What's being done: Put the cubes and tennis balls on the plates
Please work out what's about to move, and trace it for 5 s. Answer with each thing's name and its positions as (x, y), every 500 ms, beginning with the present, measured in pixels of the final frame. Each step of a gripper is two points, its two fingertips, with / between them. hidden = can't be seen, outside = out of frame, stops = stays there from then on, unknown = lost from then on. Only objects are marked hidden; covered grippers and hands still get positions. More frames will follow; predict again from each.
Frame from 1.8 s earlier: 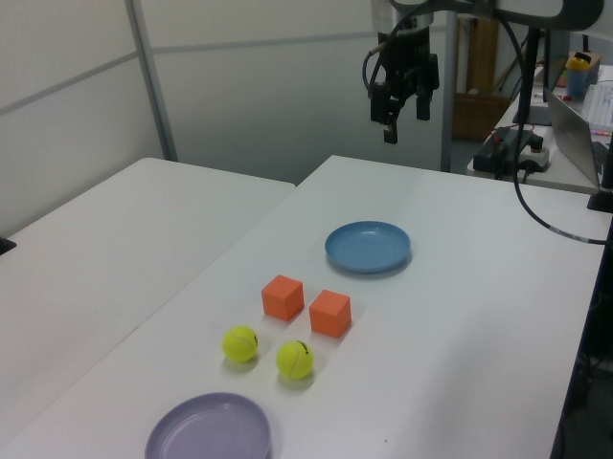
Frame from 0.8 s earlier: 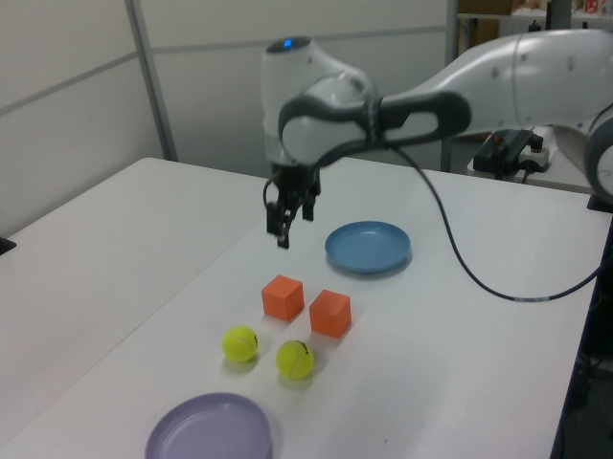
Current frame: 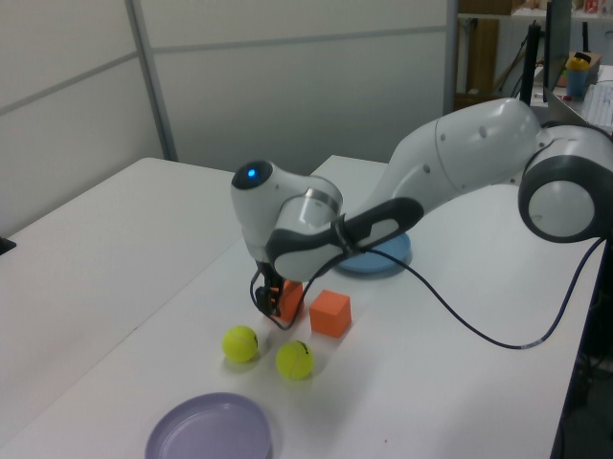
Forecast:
orange cube: (283, 297) (278, 280) (351, 220) (362, 234) stops
orange cube: (330, 314) (330, 314) (330, 314) (330, 314) (330, 314) (330, 314) (330, 314) (352, 272) (371, 242) (377, 248) (377, 248)
gripper: (301, 277)/(282, 309) (301, 272)/(287, 294) (370, 215)/(353, 233) (373, 203)/(347, 227) (362, 226)/(340, 258) (354, 270)/(336, 306) (350, 288)/(336, 324) (346, 282)/(334, 306) (390, 226)/(378, 248) (376, 221)/(356, 250) (304, 240)/(283, 270)

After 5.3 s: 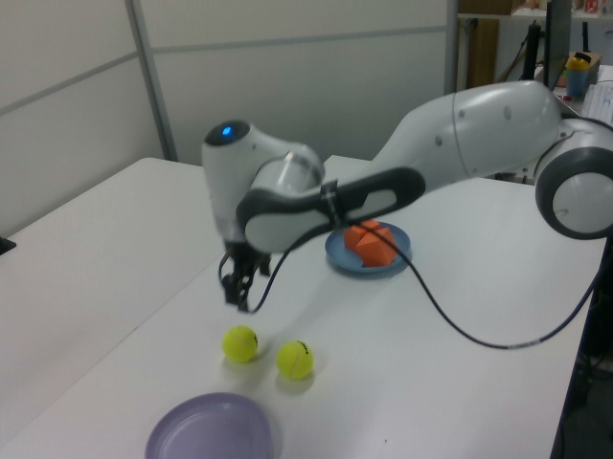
yellow tennis ball: (240, 344) (240, 344) (239, 342) (204, 352) (223, 396) (226, 404) (226, 404) (226, 404) (226, 404) (226, 404) hidden
yellow tennis ball: (295, 360) (295, 360) (295, 360) (295, 360) (295, 360) (295, 360) (295, 360) (293, 359) (282, 352) (257, 363) (232, 408)
gripper: (270, 274)/(250, 306) (250, 309)/(233, 347) (253, 325)/(242, 353) (219, 333)/(203, 363) (237, 376)/(222, 411) (232, 350)/(205, 393) (310, 307)/(295, 351) (316, 320)/(302, 363) (303, 339)/(292, 373) (254, 325)/(241, 356) (237, 383)/(224, 420)

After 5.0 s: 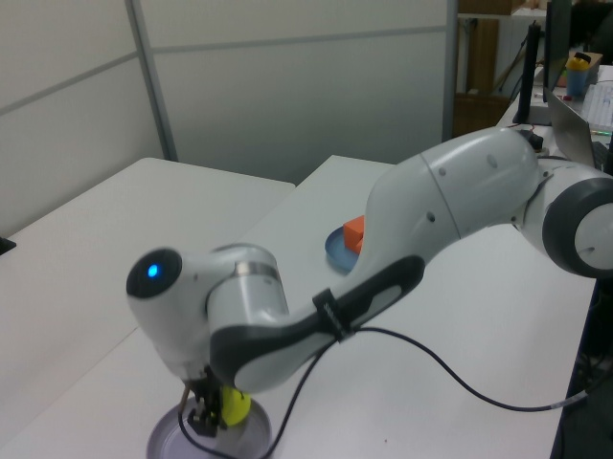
yellow tennis ball: (229, 404) (244, 428) (245, 431) (250, 432) stops
gripper: (235, 379)/(223, 416) (241, 383)/(223, 434) (232, 287)/(205, 330) (312, 195)/(291, 229) (355, 147)/(335, 174) (364, 146)/(344, 174) (371, 141)/(349, 169) (397, 137)/(370, 164) (402, 130)/(375, 156) (406, 123)/(378, 149) (411, 119)/(382, 144)

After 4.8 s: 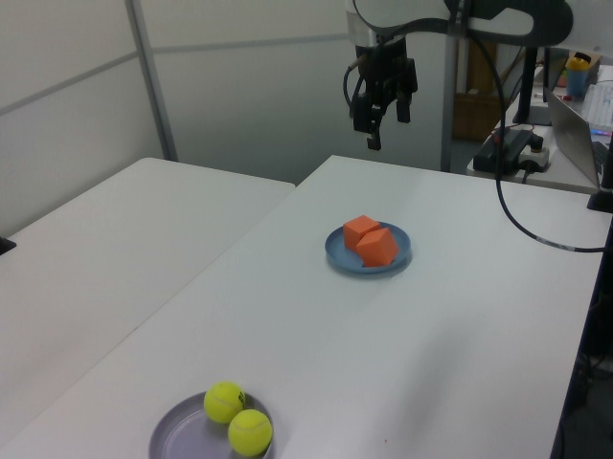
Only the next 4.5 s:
gripper: (406, 121)/(378, 147) (419, 114)/(389, 139) (422, 111)/(393, 135) (422, 110)/(393, 135) (422, 110)/(393, 135) (426, 114)/(397, 139) (420, 120)/(392, 145) (412, 125)/(388, 151) (407, 132)/(384, 157) (406, 139)/(386, 163)

